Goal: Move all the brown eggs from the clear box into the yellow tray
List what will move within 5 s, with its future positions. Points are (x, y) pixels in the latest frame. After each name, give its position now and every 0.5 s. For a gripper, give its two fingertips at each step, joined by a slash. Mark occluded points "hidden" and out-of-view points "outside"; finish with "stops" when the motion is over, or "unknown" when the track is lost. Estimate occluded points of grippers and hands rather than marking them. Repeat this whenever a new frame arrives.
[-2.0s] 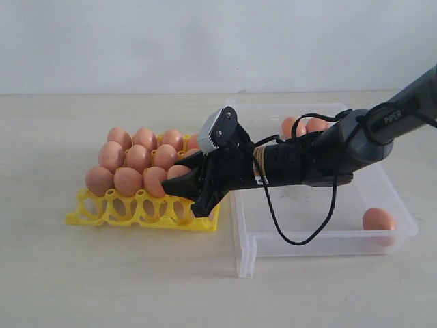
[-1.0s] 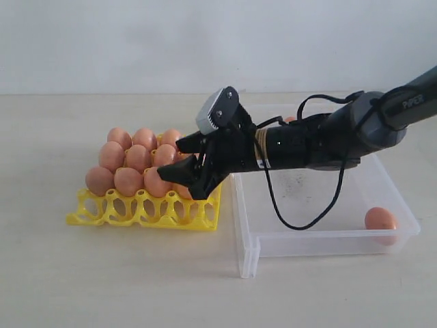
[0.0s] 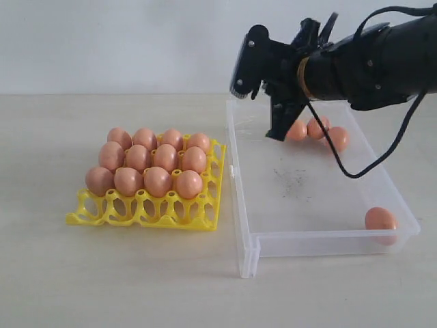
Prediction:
brown egg: (381, 225) (381, 225) (381, 225) (382, 227) (383, 228) (385, 228) (385, 228) (375, 218) (357, 202) (291, 193) (191, 188)
robot's right gripper: (271, 82)/(271, 82) (362, 110)/(362, 110) (320, 155)/(349, 149) (357, 218)/(385, 213) (373, 226)/(403, 221) (372, 221)/(401, 216) (372, 232)/(400, 226) (369, 233)/(402, 226) (366, 230)/(395, 224) (312, 139)/(338, 137) (164, 143)/(182, 131)

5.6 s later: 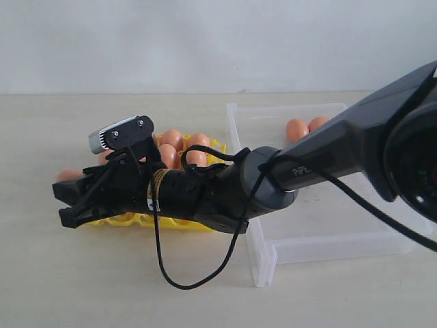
brown egg: (72, 183) (92, 180) hidden hidden hidden hidden hidden (80, 190) (86, 191) (90, 192) (94, 192)
yellow egg tray: (150, 186) (150, 186) (146, 188) (144, 185) (142, 182) (142, 182) (144, 183) (147, 182) (152, 177) stops
robot's right gripper: (61, 189)/(88, 176) (78, 185)/(105, 179) (63, 199)/(93, 193) (60, 197)/(90, 190) (55, 191)/(84, 183) (59, 188)/(87, 177) (56, 193)/(84, 182) (56, 199)/(93, 184) (65, 201)/(101, 185) (54, 184)/(92, 169) (86, 152)/(107, 141)

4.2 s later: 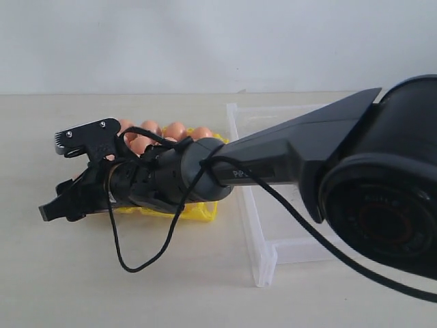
brown egg: (87, 191) (92, 192) hidden hidden (94, 192) hidden (85, 174) (87, 178) (90, 183) stops
robot's right gripper: (63, 198)/(100, 182) (60, 186)/(97, 169) (118, 166)/(119, 166) (82, 209)/(82, 209) (76, 194)/(76, 194) (85, 208)/(85, 208) (86, 194)/(86, 194) (89, 207)/(90, 206) (70, 171)/(71, 171) (147, 134)/(147, 134) (244, 69)/(244, 69)

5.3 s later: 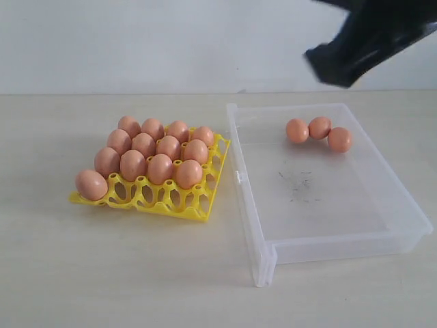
brown egg: (296, 131) (296, 131) (296, 131) (296, 131) (296, 131) (296, 131) (296, 131) (299, 131) (284, 123) (255, 113) (241, 120)
brown egg: (320, 128) (320, 128) (320, 128) (320, 128) (320, 128) (320, 128) (320, 128) (324, 127) (324, 124) (318, 118) (318, 118)
brown egg: (339, 139) (339, 139) (339, 139) (339, 139) (339, 139) (339, 139) (339, 139) (340, 140) (336, 138) (331, 133) (331, 133)
clear plastic box: (322, 187) (322, 187) (322, 187) (322, 187) (322, 187) (322, 187) (322, 187) (322, 187) (318, 181) (311, 174) (311, 173)
robot's right gripper: outside outside outside (390, 60)/(390, 60) (355, 117)/(355, 117) (297, 112)/(302, 110) (287, 117)/(316, 114) (285, 131)/(311, 125) (267, 129)/(286, 127) (258, 112)/(278, 103) (229, 118)/(250, 111)

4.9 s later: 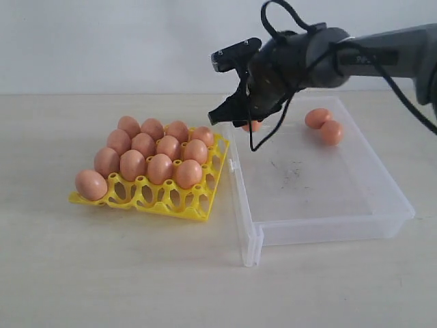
brown egg: (188, 174) (185, 174) hidden (185, 174) (185, 173) (187, 169) (187, 164) stops
brown egg: (92, 185) (87, 187) (87, 187) (87, 187) (88, 186) (90, 183) (93, 178) stops
brown egg: (251, 121) (203, 115) (139, 164) (101, 179) (109, 177) (113, 179) (117, 177) stops
brown egg: (331, 133) hidden hidden (326, 145) (336, 156) (341, 158) stops
yellow egg tray: (154, 174) (150, 175) (150, 175) (150, 175) (150, 174) (152, 171) (153, 166) stops
robot's right gripper: (236, 117)/(256, 109) (185, 120)/(201, 111) (125, 176)/(137, 158) (88, 195)/(103, 176) (95, 186)/(111, 167) (100, 186)/(117, 168) (103, 186)/(123, 164) (110, 148)/(130, 132) (216, 45)/(216, 45) (358, 75)/(359, 75) (308, 150)/(323, 144)

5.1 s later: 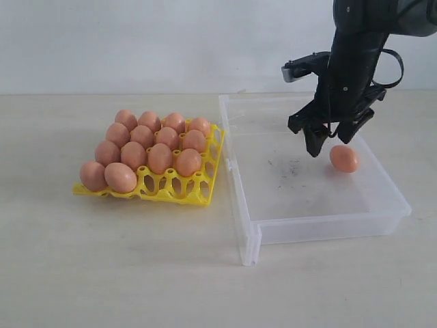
brown egg: hidden (318, 116) (324, 114) (329, 113) (333, 113) stops
brown egg: (343, 159) (350, 153) (357, 148) (362, 148) (361, 150) (354, 151) hidden (249, 106) (201, 140) (142, 171) (143, 174)
clear plastic box: (308, 172) (319, 170) (330, 168) (336, 168) (341, 167) stops
robot's right gripper: (314, 152)/(343, 140) (314, 165)/(340, 152) (332, 151)/(360, 136) (347, 144)/(377, 133) (342, 166)/(370, 157) (315, 138)/(335, 138) (327, 100)/(349, 104) (245, 96)/(260, 94) (166, 153)/(178, 139) (132, 161)/(151, 150) (128, 183)/(146, 171)

